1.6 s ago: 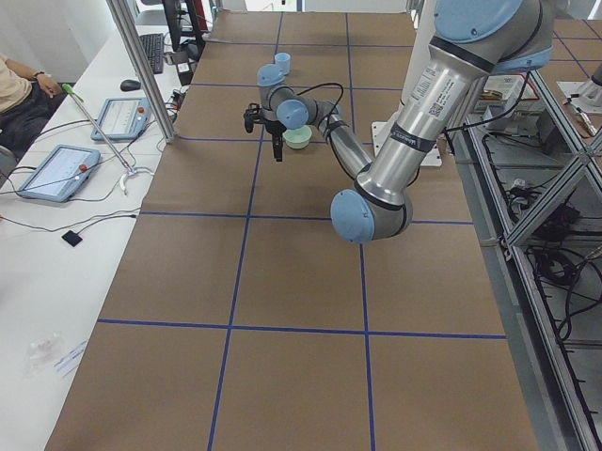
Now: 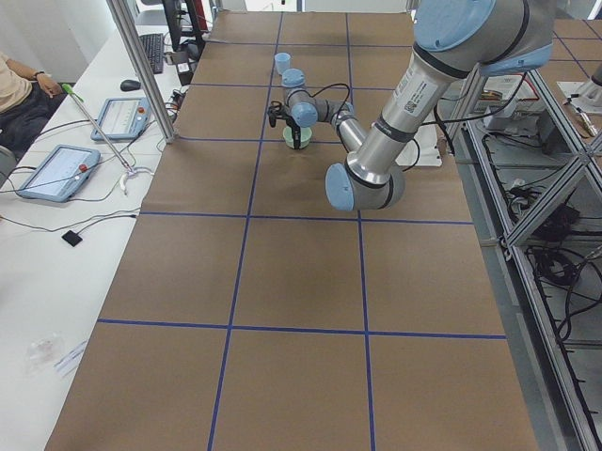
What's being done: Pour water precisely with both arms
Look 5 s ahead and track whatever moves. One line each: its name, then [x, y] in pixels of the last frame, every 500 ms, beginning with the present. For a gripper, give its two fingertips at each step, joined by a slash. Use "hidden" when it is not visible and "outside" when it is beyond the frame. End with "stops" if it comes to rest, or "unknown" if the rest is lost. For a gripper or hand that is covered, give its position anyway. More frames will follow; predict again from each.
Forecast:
pale green bowl: [297, 137] [297, 136] [292, 140] [286, 146] [280, 170] [274, 207] [274, 237] [276, 262] stops
robot's left gripper: [296, 151]/[295, 139] [298, 143]/[298, 143] [295, 137]/[295, 137] [288, 148]/[288, 148] [276, 181]/[276, 180] [273, 219]/[273, 218] [277, 253]/[277, 253] [278, 274]/[278, 273] [276, 280]/[276, 263] [259, 280]/[263, 251] [243, 303]/[253, 273]

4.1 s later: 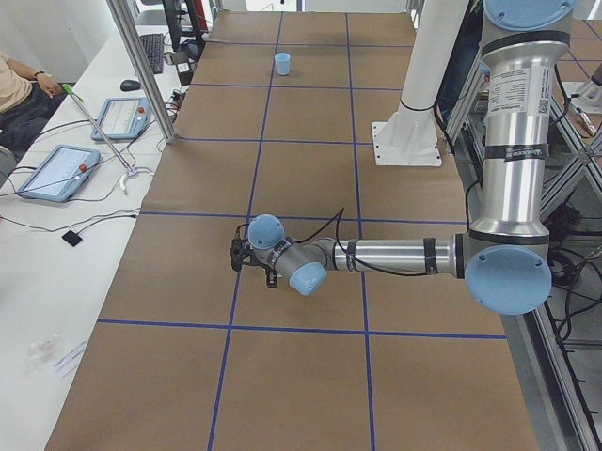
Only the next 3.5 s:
robot's left gripper: [273, 280]/[273, 259] [255, 285]/[260, 256] [243, 307]/[254, 276] [255, 315]/[264, 282] stops

